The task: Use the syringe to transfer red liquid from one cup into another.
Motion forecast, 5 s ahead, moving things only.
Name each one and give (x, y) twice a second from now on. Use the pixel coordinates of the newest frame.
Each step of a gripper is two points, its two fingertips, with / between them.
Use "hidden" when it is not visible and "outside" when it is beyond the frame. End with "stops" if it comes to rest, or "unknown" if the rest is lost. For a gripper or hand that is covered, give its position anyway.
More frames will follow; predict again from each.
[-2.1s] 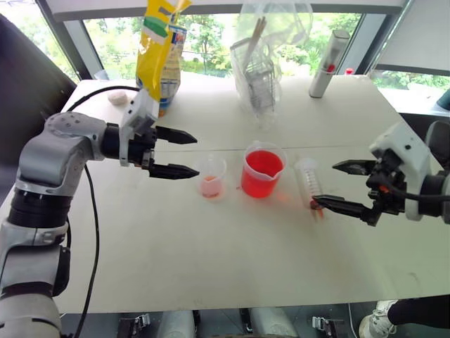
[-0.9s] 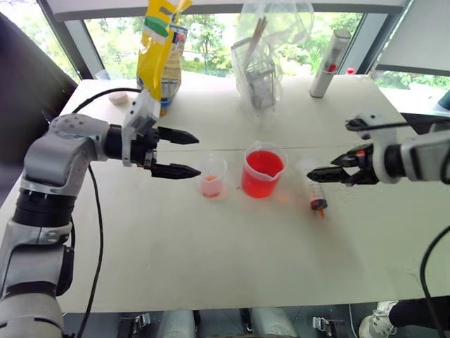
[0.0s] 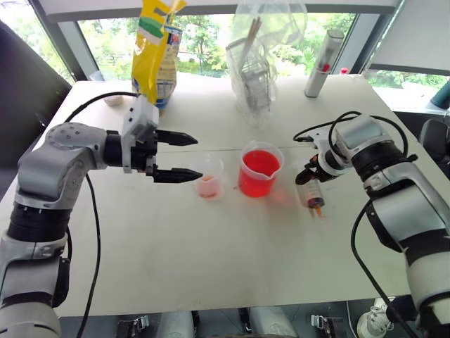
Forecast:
clear plastic syringe: (309, 182) (321, 171) (301, 68) (273, 109) (264, 129) (262, 134) (262, 134) (265, 133) (265, 132) (265, 130) (262, 125)
left gripper: (198, 142)/(203, 175) (199, 132)/(204, 165) (216, 115)/(218, 149) (230, 102)/(234, 136) (250, 90)/(257, 119) (264, 87)/(273, 107) (268, 95)/(272, 100) (271, 91)/(275, 96) (271, 85)/(276, 91) (259, 71)/(267, 87) (217, 54)/(229, 82)
right gripper: (296, 182)/(311, 173) (307, 170)/(323, 161) (283, 73)/(306, 63) (258, 110)/(280, 102) (250, 129)/(271, 122) (247, 134)/(268, 126) (247, 135)/(268, 127) (250, 135)/(271, 127) (250, 136)/(271, 128) (250, 136)/(270, 128) (247, 132)/(269, 123)

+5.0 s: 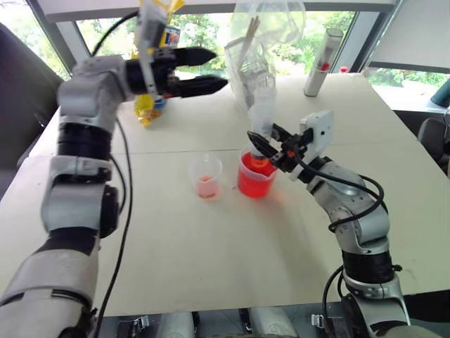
clear plastic syringe: (262, 125) (247, 127) (228, 128) (211, 130) (208, 135) (205, 141) (202, 145) (200, 145) (204, 131) (228, 105) (311, 71)
left gripper: (217, 54)/(229, 82) (194, 78)/(204, 105) (188, 86)/(197, 114) (186, 77)/(197, 106) (195, 87)/(202, 106) (205, 97)/(208, 106) (208, 104)/(209, 110) (208, 109)/(210, 115) (190, 109)/(196, 126) (179, 113)/(188, 139) (194, 131)/(201, 159)
right gripper: (247, 132)/(269, 123) (233, 133)/(253, 124) (215, 136)/(234, 126) (198, 139)/(217, 128) (195, 143)/(214, 133) (192, 148)/(210, 137) (189, 149)/(208, 137) (188, 148)/(207, 135) (190, 135)/(211, 123) (213, 110)/(234, 100) (296, 73)/(315, 68)

